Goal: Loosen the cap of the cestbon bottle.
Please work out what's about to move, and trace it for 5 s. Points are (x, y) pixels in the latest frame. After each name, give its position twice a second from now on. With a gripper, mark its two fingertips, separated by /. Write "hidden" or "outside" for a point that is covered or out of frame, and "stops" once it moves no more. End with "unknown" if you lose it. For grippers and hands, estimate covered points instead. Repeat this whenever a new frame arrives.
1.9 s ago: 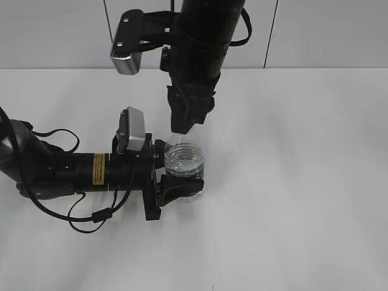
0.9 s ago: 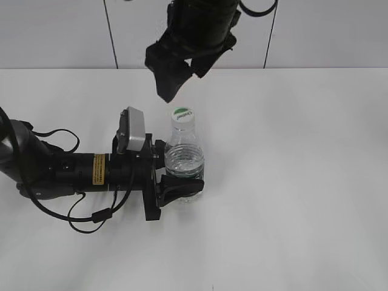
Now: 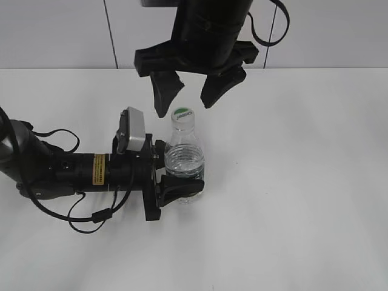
robot's right gripper: (163, 112)/(201, 102) (169, 112)/(207, 101) (173, 120)/(207, 108) (173, 120)/(203, 109) (172, 121)/(202, 110) (172, 122)/(202, 111) (166, 122)/(195, 112) (166, 129)/(195, 118) (164, 124)/(193, 114) (169, 123)/(194, 113) (169, 123)/(193, 113)

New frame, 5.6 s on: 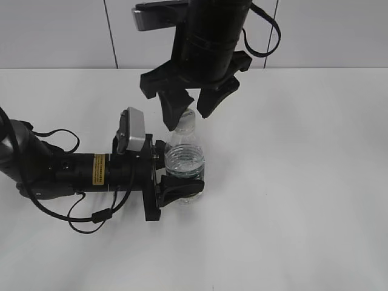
robot's right gripper: (172, 126)/(199, 114) (172, 126)/(199, 114) (172, 126)/(199, 114) (172, 126)/(199, 114) (168, 133)/(195, 121) (163, 123)/(190, 112) (164, 124)/(190, 113) (168, 114)/(194, 103) (172, 125)/(198, 113) stops

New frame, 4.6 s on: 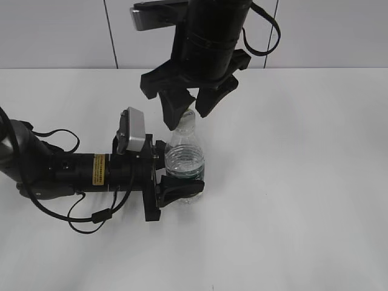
white and green bottle cap: (183, 117) (183, 117) (184, 117) (184, 117) (183, 117) (183, 116) (183, 115) (185, 105) (189, 81) (218, 64) (291, 58)
robot's left gripper: (199, 164)/(203, 184) (199, 164)/(203, 184) (199, 164)/(203, 184) (199, 164)/(203, 184) (199, 165)/(203, 184) (199, 165)/(203, 184) (199, 164)/(203, 184) (199, 164)/(203, 184) (199, 165)/(203, 184) (199, 164)/(203, 183) (194, 150)/(201, 166)
robot's right gripper: (172, 125)/(198, 113) (172, 125)/(198, 113) (175, 124)/(191, 116) (177, 125)/(189, 115) (181, 127)/(184, 113) (184, 127)/(180, 111) (193, 123)/(184, 108) (195, 121)/(183, 107) (197, 107)/(185, 91) (205, 49)/(210, 30) outside

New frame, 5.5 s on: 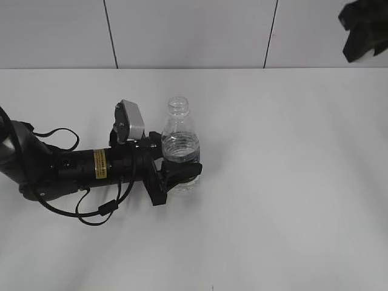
white and green bottle cap: (362, 53) (363, 108) (328, 144) (322, 145) (320, 151) stops
robot's left gripper: (193, 149)/(201, 165) (193, 149)/(201, 164) (192, 146)/(200, 162) (192, 146)/(200, 162) (192, 146)/(200, 161) (191, 146)/(200, 161) (191, 146)/(200, 162) (190, 144)/(201, 165) (190, 115)/(203, 137) (184, 70)/(201, 90) outside
robot's right gripper: (353, 59)/(370, 53) (354, 115)/(369, 111) (321, 147)/(333, 144) (314, 151)/(325, 148) (313, 155)/(326, 152) (310, 142)/(335, 137) (314, 135)/(339, 130) (314, 139)/(340, 135) (315, 140)/(340, 136) (315, 141)/(340, 137) (318, 132)/(344, 127)

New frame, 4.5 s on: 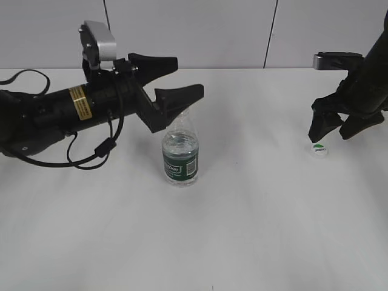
robot's left gripper: (184, 68)/(200, 88) outside (23, 11)/(56, 8) outside/(10, 63) outside/(21, 79) outside/(25, 79) outside outside stops
robot's right gripper: (315, 141)/(340, 137) (318, 131)/(344, 126) (322, 123)/(348, 118) (320, 121)/(346, 118) (338, 120)/(368, 116) (359, 122)/outside (378, 91)/outside (385, 82)/outside (382, 79)/outside (382, 80)/outside outside

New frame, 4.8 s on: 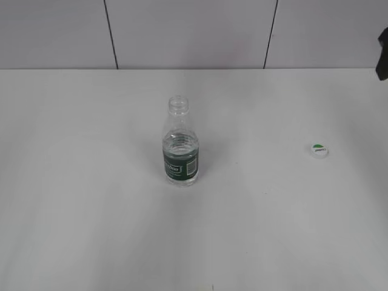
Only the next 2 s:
robot's right gripper: (385, 75)/outside outside outside stops

